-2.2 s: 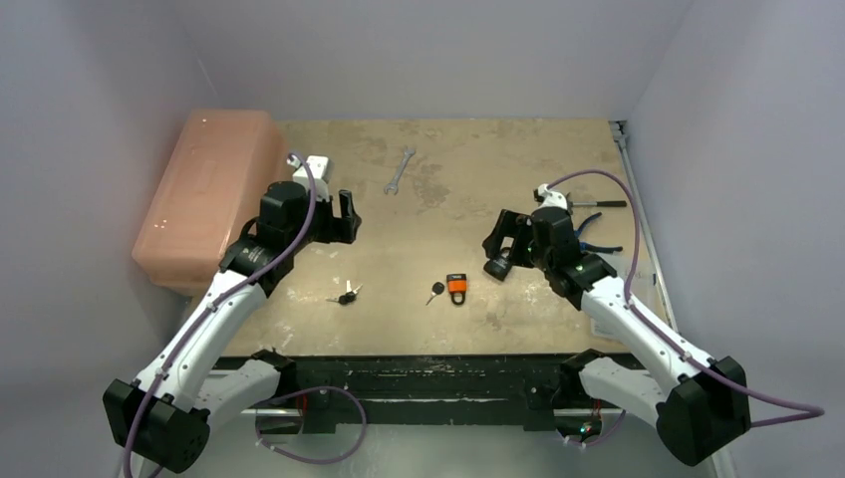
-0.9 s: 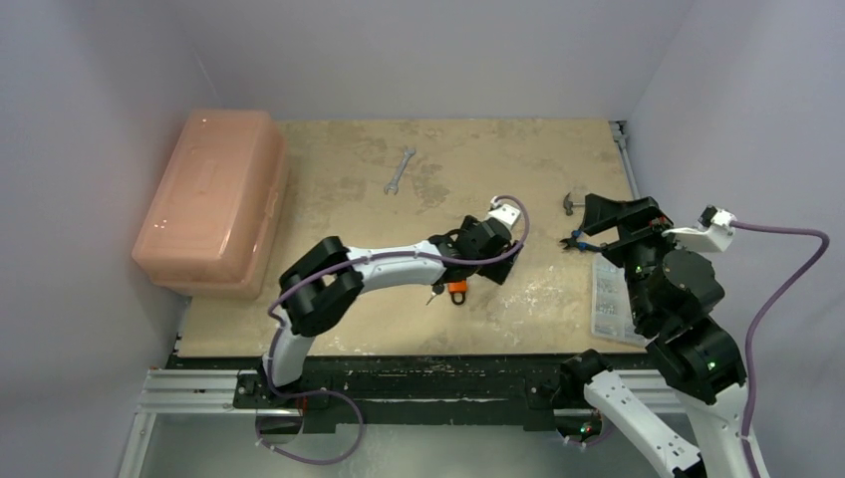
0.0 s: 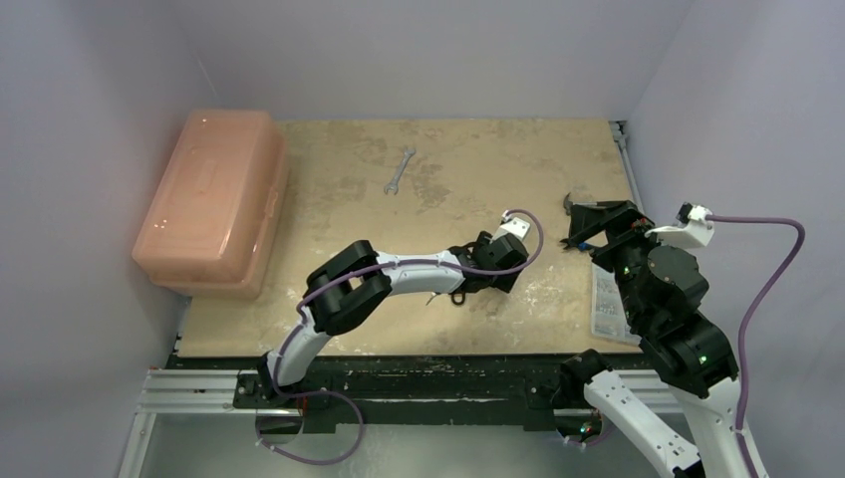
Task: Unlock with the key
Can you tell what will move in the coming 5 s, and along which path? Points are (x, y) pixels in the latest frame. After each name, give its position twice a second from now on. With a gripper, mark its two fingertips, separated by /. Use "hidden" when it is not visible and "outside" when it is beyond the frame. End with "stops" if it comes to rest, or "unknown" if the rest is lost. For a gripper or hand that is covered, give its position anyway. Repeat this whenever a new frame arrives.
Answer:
black padlock: hidden hidden (491, 265) (484, 267) (484, 267) (485, 267) (482, 255) (475, 231) stops
robot's left gripper: (488, 265)/(509, 275) (488, 268)/(507, 276) (478, 267)/(495, 269) (475, 271)/(490, 274) (480, 269)/(494, 271) (481, 269)/(494, 271) (441, 237)/(473, 245) (368, 226)/(405, 242) (368, 239)/(400, 258) (370, 240)/(402, 260) (364, 237)/(396, 255)
robot's right gripper: (576, 205)/(607, 228) (569, 206)/(600, 229) (539, 219)/(566, 246) (498, 237)/(520, 260) (487, 249)/(504, 266) (490, 257)/(492, 259) (482, 238)/(488, 242) (472, 224)/(480, 225) (469, 223)/(477, 223) (462, 219)/(481, 221) (459, 201)/(489, 205)

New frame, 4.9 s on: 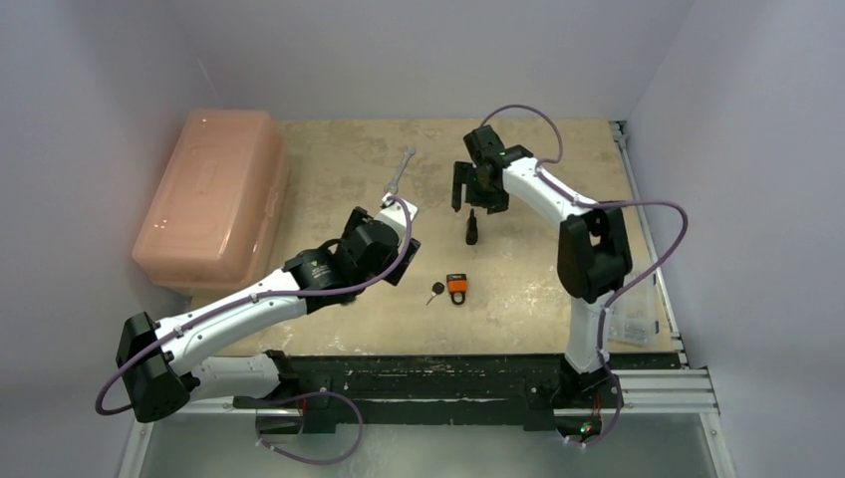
single key with black head: (436, 292) (436, 292) (436, 292) hidden (436, 292) (435, 292) (434, 292) (433, 293) (432, 290) (430, 271) (434, 241)
robot's left gripper: (365, 238)/(398, 256) (346, 231)/(380, 246) (321, 221)/(358, 230) (321, 222)/(359, 230) (323, 222)/(360, 230) (324, 222)/(361, 231) (324, 223)/(361, 231) (324, 223)/(361, 231) (325, 223)/(361, 231) (333, 218)/(369, 228) (382, 231)/(408, 242)
robot's right gripper: (458, 207)/(488, 210) (450, 209)/(480, 205) (403, 281)/(433, 278) (405, 294)/(437, 300) (414, 281)/(440, 288) (421, 280)/(446, 286) (425, 282)/(444, 287) (432, 283)/(439, 285) (432, 283)/(440, 285) (428, 268)/(436, 270) (435, 224)/(443, 229)

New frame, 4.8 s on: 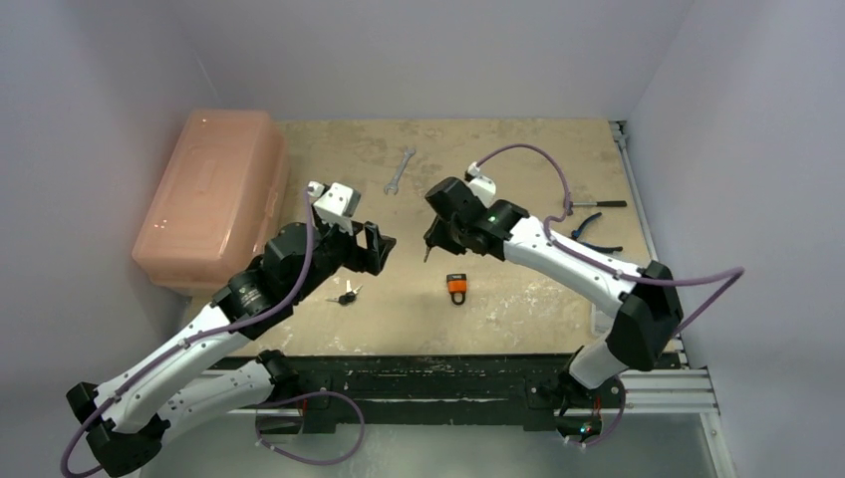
single key with black head: (430, 248) (438, 229) (440, 223) (441, 222) (440, 221) (430, 208) (439, 239) (444, 260) stops
robot's left gripper: (364, 226)/(393, 238) (404, 237)/(425, 246) (423, 236)/(437, 241) (433, 235)/(440, 237) (436, 236)/(436, 236) (423, 225)/(423, 225) (431, 254)/(431, 254) (437, 277)/(437, 277) stops
robot's right gripper: (430, 236)/(438, 240) (440, 216)/(448, 221) (443, 209)/(450, 215) (442, 210)/(448, 216) (435, 206)/(461, 224) (458, 234)/(483, 213) (442, 272)/(465, 230) (439, 272)/(460, 242) (440, 270)/(464, 240) (436, 276)/(455, 247) (440, 267)/(460, 243)

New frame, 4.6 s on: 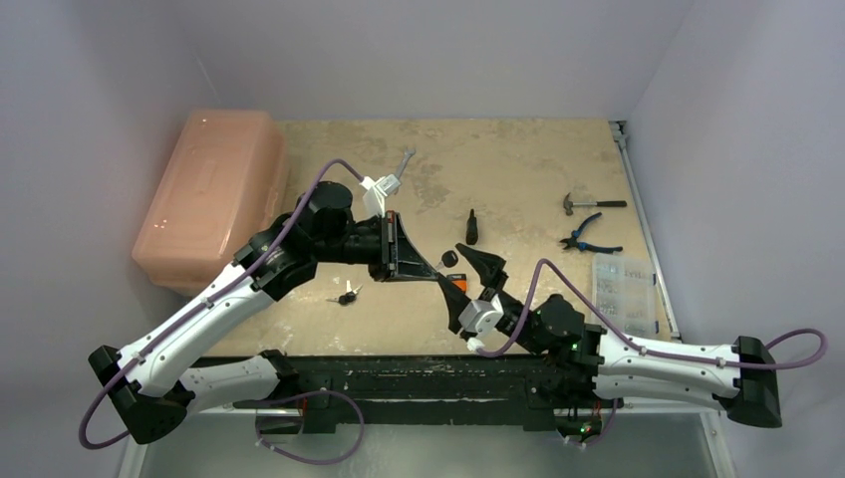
single key with black head: (446, 261) (448, 264) (449, 267) (450, 270) (448, 272) (441, 281) (421, 289) (417, 287) stops
robot's left gripper: (436, 274)/(436, 274) (437, 274)/(437, 274) (445, 271)/(445, 271) (445, 271)/(445, 271) (436, 267)/(447, 261) (373, 223)/(394, 241) (400, 239)/(415, 258) (408, 243)/(420, 261) (402, 240)/(417, 262) (399, 238)/(410, 258) (407, 252)/(414, 265)
robot's right gripper: (437, 276)/(456, 247) (440, 267)/(459, 245) (443, 265)/(459, 246) (450, 258)/(453, 254) (444, 267)/(444, 267) (436, 281)/(436, 281) (421, 296)/(421, 296) (418, 296)/(418, 296) (413, 299)/(413, 298) (412, 300)/(412, 299) (410, 292)/(410, 292)

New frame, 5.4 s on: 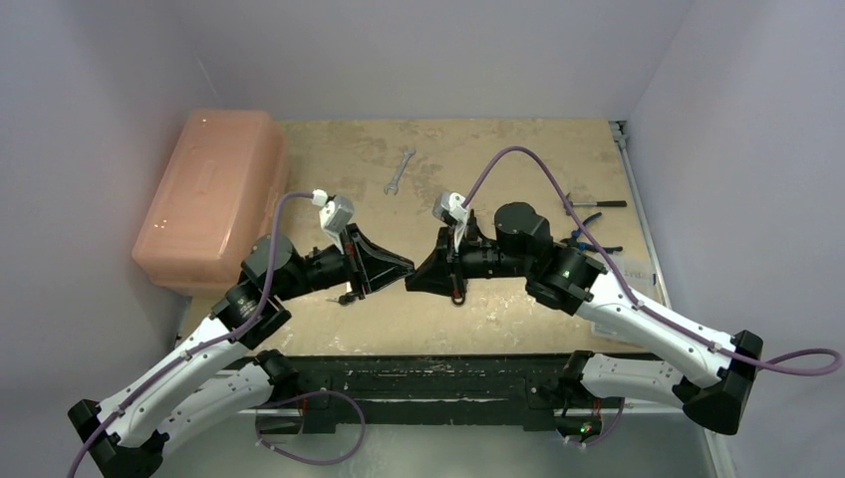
single key with black head: (411, 279) (409, 265) (416, 247) (421, 244) (426, 246) (428, 246) (430, 246) (430, 246) (430, 246) (450, 229) (512, 222)
robot's left gripper: (413, 265)/(413, 265) (408, 252)/(408, 252) (411, 232)/(411, 232) (415, 230)/(415, 230) (420, 231)/(420, 231) (421, 232)/(421, 232) (424, 231)/(424, 231) (425, 230)/(425, 230) (423, 230)/(423, 230) (428, 224)/(431, 233) (431, 217)/(449, 217)
robot's right gripper: (409, 283)/(409, 283) (422, 296)/(429, 269) (445, 295)/(448, 263) (458, 286)/(455, 260) (450, 264)/(448, 244) (438, 252)/(440, 236) (433, 247)/(435, 239) (430, 246)/(432, 239) (430, 244)/(430, 243) (451, 235)/(451, 235) (514, 226)/(515, 226)

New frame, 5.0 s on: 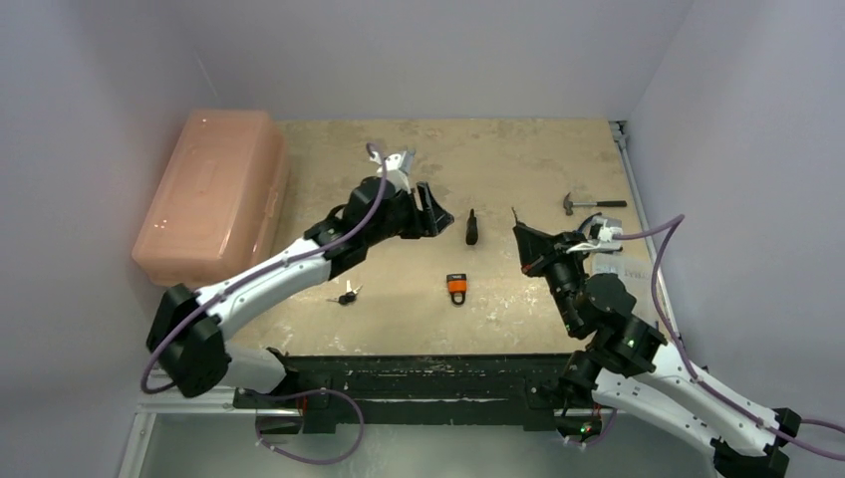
black padlock: (471, 227) (471, 227) (471, 227) (469, 228) (421, 245) (405, 257) (400, 263) stops
single key with black head: (518, 222) (529, 235) (537, 239) (543, 242) (538, 240) (528, 242) (518, 243) (513, 242) (495, 245) (459, 264) (436, 284)
robot's left gripper: (432, 218)/(450, 218) (456, 228)/(484, 229) (465, 226)/(484, 227) (466, 228)/(475, 228) (414, 246)/(423, 243) (390, 267)/(398, 262) (392, 263)/(408, 253) (385, 260)/(414, 245) (382, 224)/(418, 230) (370, 206)/(402, 213) (374, 247)/(401, 244)
robot's right gripper: (519, 227)/(519, 227) (531, 239)/(531, 239) (539, 243)/(539, 243) (543, 246)/(544, 246) (539, 245)/(539, 245) (526, 247)/(527, 247) (519, 247)/(519, 247) (517, 245)/(517, 246) (499, 248)/(499, 248) (463, 269)/(463, 269) (435, 287)/(435, 287)

